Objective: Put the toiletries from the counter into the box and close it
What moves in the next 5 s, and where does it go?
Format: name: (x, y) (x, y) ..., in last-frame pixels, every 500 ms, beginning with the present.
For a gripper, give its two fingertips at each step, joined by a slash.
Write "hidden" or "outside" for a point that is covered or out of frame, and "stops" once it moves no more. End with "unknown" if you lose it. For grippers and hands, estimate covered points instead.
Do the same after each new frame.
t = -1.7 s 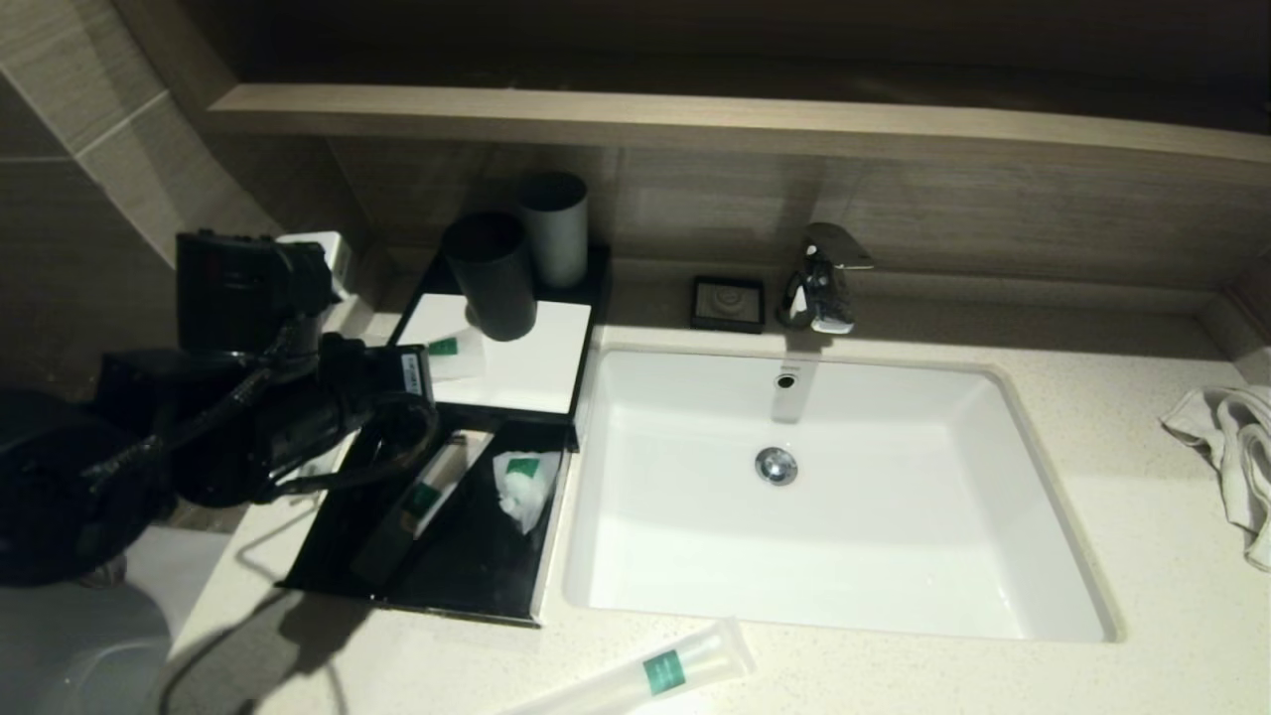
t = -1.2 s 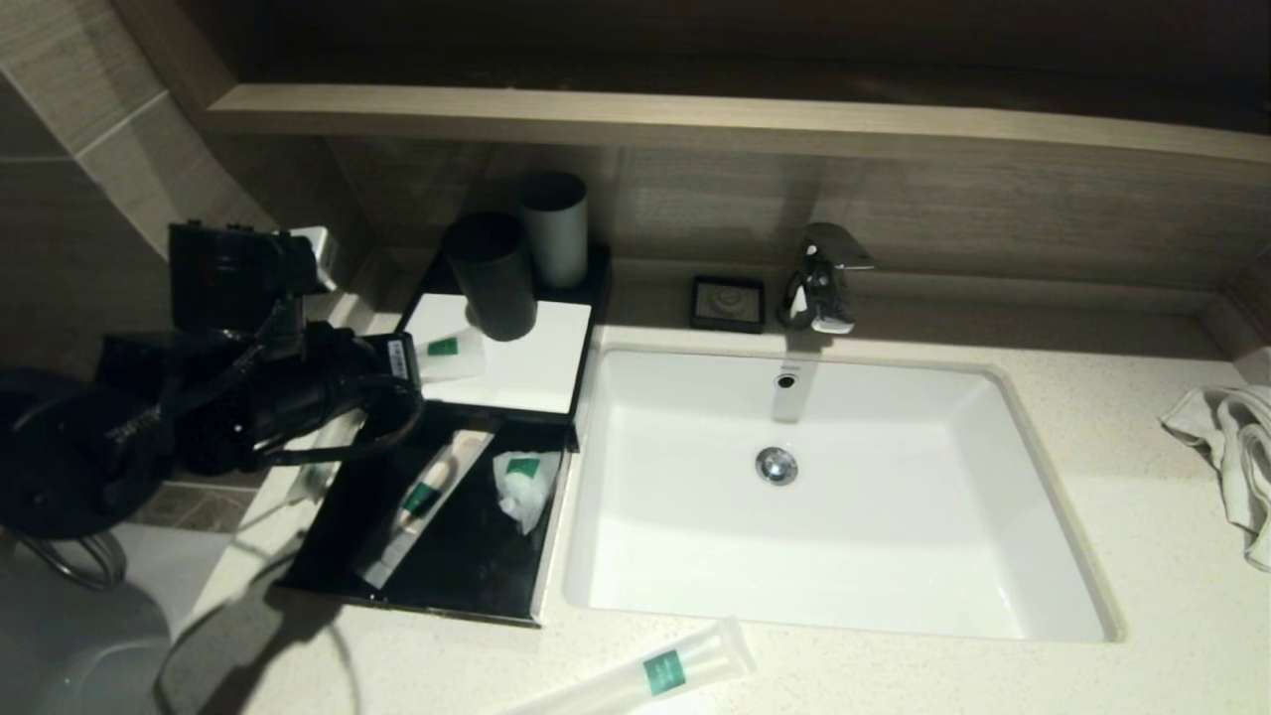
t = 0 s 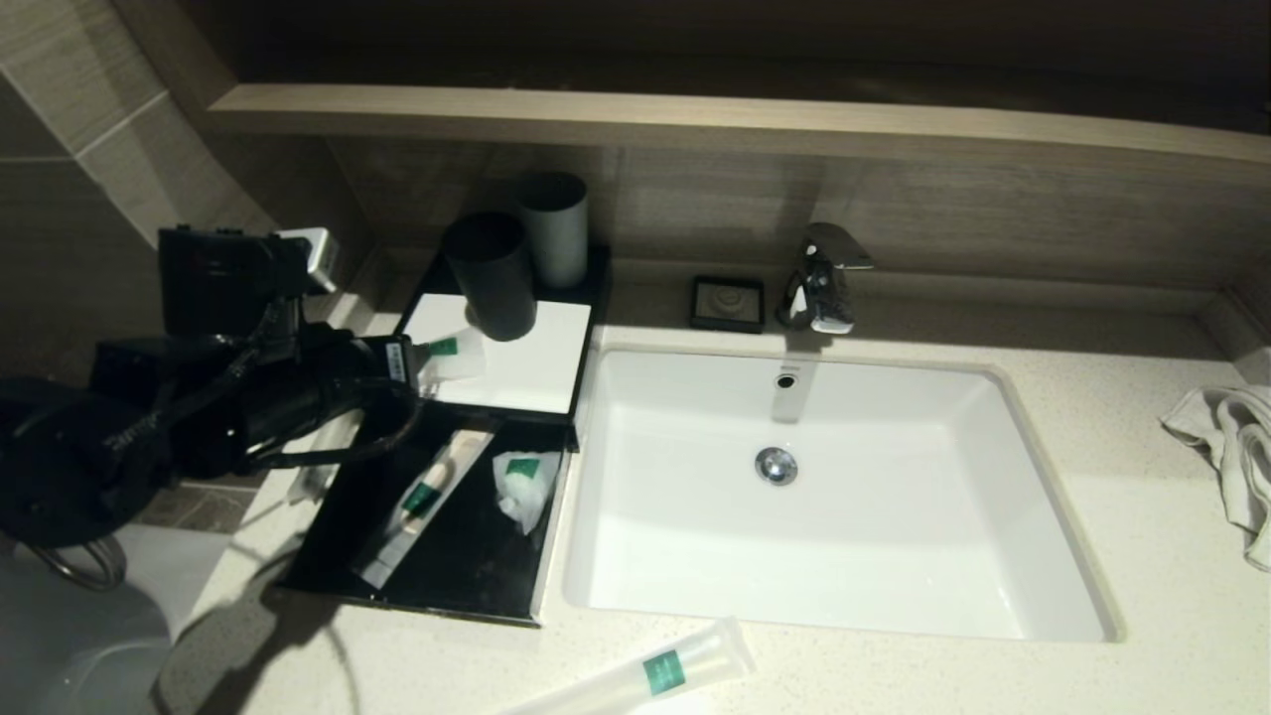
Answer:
small white sachet with green label: (437, 357) (437, 357) (437, 357) (434, 352) (429, 340) (430, 338) (436, 387) (441, 485) (445, 530) (459, 533) (470, 530)
robot's left gripper: (359, 353)/(422, 350) (350, 361)/(441, 357) (353, 370)/(452, 367) (376, 373)/(439, 372) (406, 373)/(409, 373) (405, 364)/(408, 364) (410, 407)/(413, 408) (392, 534)/(394, 535) (402, 564)/(404, 565) (416, 565)/(418, 566) (434, 566)/(436, 567)

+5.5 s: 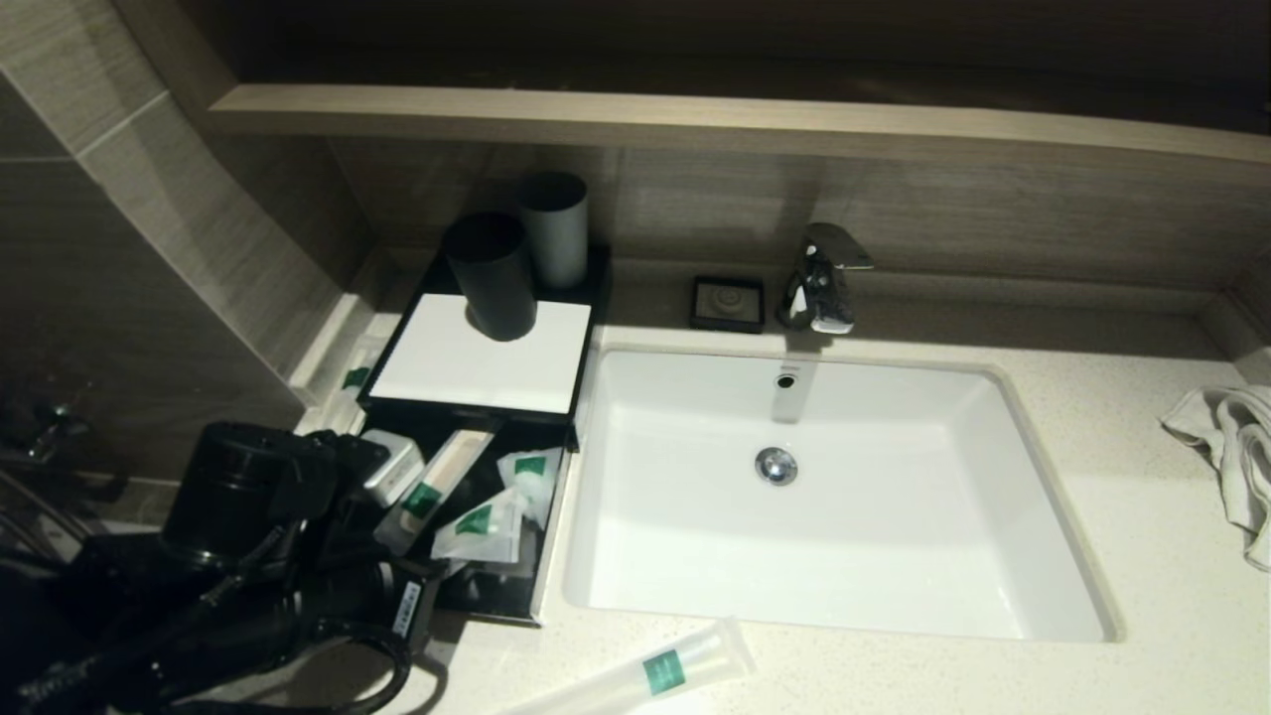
robot's left gripper: (438, 565)/(440, 566) (435, 564)/(438, 565) (437, 549)/(439, 550) (423, 557)/(447, 568) (400, 513)/(471, 540) (352, 435)/(443, 452) (288, 394)/(292, 394) (242, 399)/(245, 399) (245, 412)/(248, 412) (258, 412)/(261, 412) (260, 413)/(262, 413)

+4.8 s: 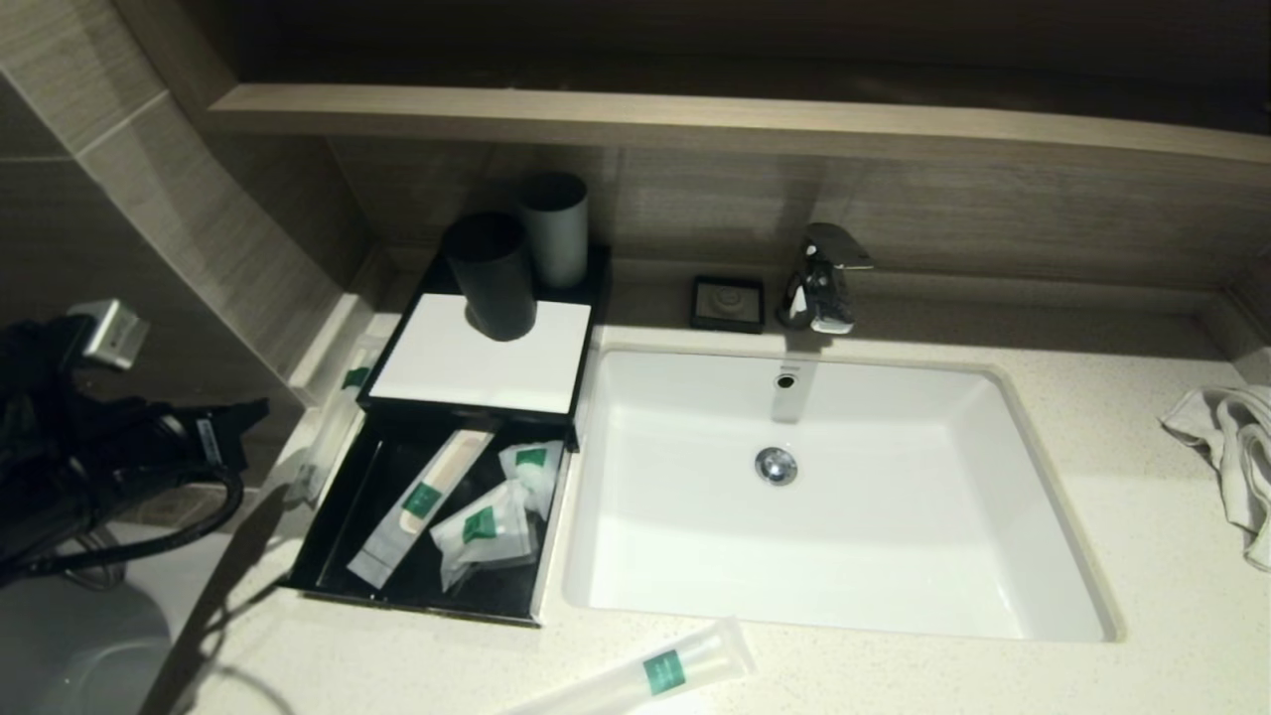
robot's left gripper: (257, 409)/(260, 408) (268, 416)/(271, 416) (282, 419)/(284, 419) (286, 430)/(288, 430) (278, 452)/(281, 452) (282, 462)/(284, 462) (290, 464)/(292, 464) (291, 464)/(294, 464) (269, 462)/(323, 469) (254, 473)/(333, 486) (274, 473)/(318, 480)

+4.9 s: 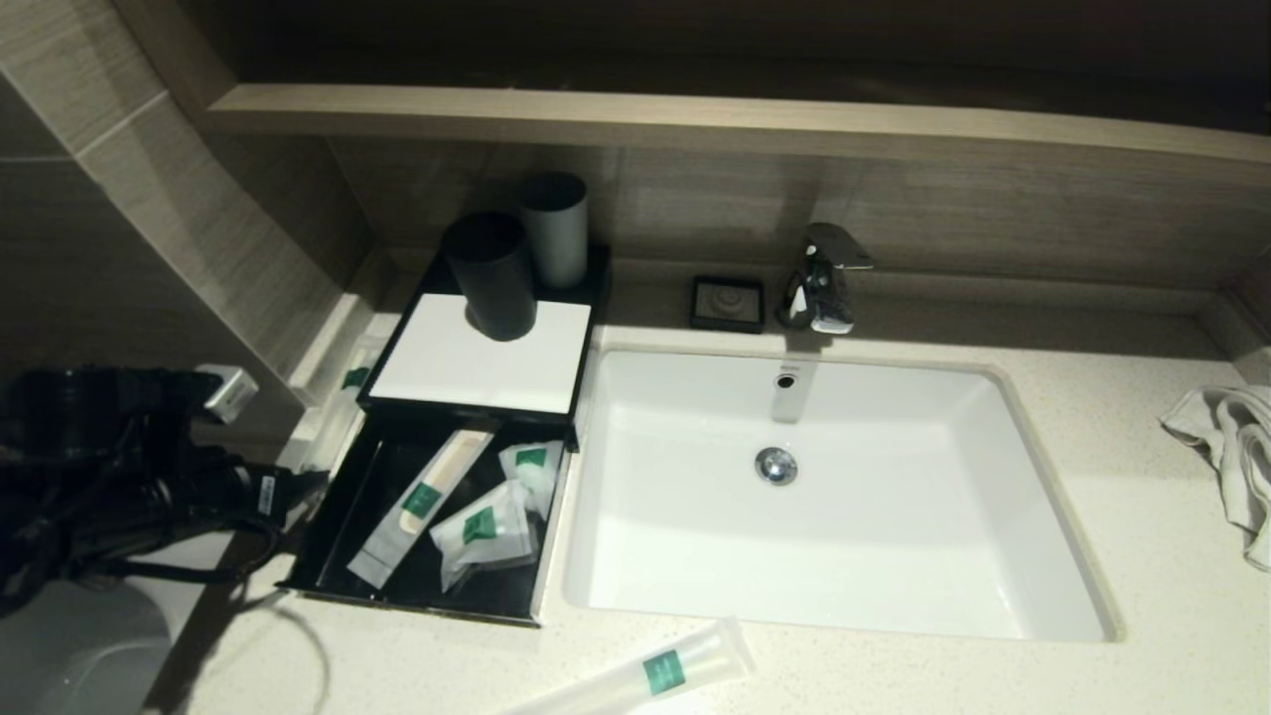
long wrapped toothbrush packet: (338, 419) (336, 415) (331, 389) (315, 356) (292, 336) (277, 367) (292, 416) (298, 458) (294, 483) (313, 500) (338, 503)
robot's left gripper: (271, 472)/(320, 480) (296, 477)/(298, 477) (295, 453)/(297, 453) (277, 422)/(279, 422) (253, 404)/(256, 404) (230, 443)/(233, 443) (225, 500)/(228, 500) (217, 535)/(220, 535) (200, 569)/(203, 569) (221, 582)/(224, 583) (250, 576)/(253, 576)

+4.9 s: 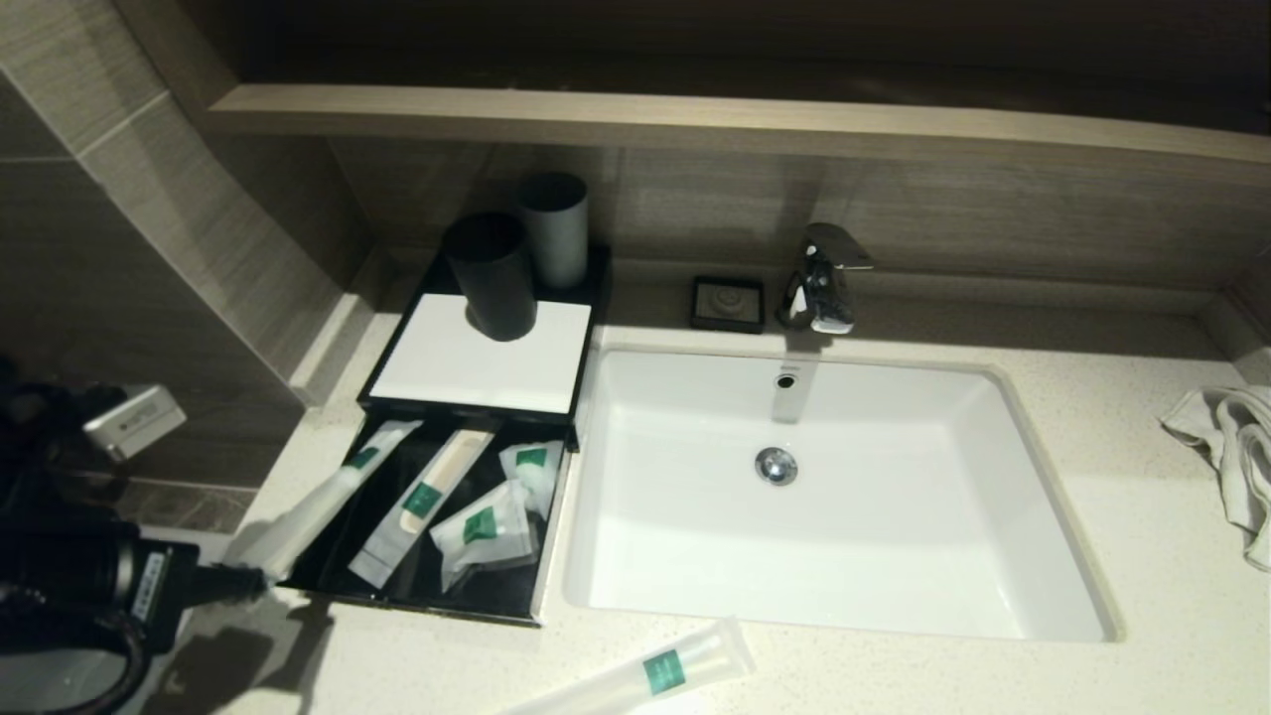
long wrapped toothbrush packet: (334, 505) (364, 496) (381, 491) (387, 487) (393, 483) (398, 479) (400, 489) (399, 497) stops
robot's left gripper: (245, 578)/(247, 579) (294, 560)/(296, 560) (327, 544)/(330, 544) (352, 526)/(354, 527) (362, 518)/(364, 518) (370, 505)/(372, 505) (345, 514)/(392, 515) (324, 478)/(405, 474) (339, 444)/(399, 446) (424, 481)/(427, 482) (446, 533)/(448, 534)

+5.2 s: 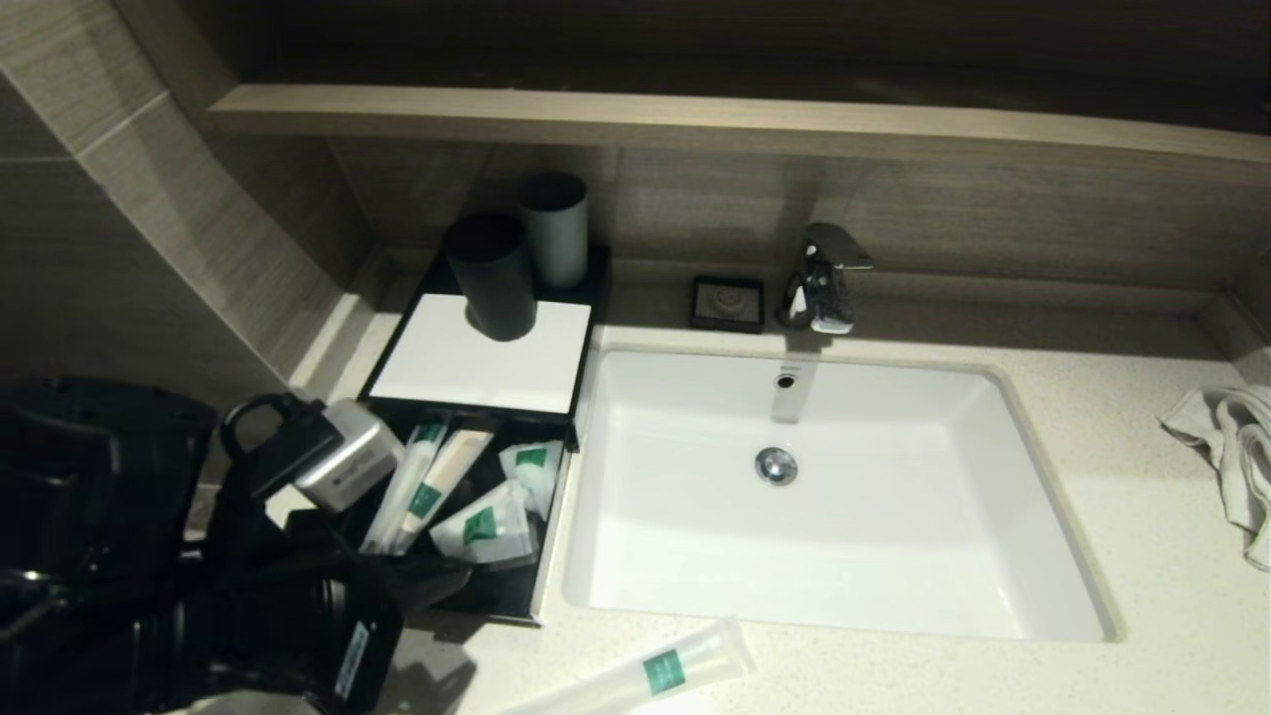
robot's left gripper: (461, 567)/(463, 569) (476, 677)/(477, 680) (487, 701)/(487, 705) (508, 703)/(509, 707) (542, 712)/outside outside outside outside (587, 711)/outside (593, 656)/outside (586, 637)/outside

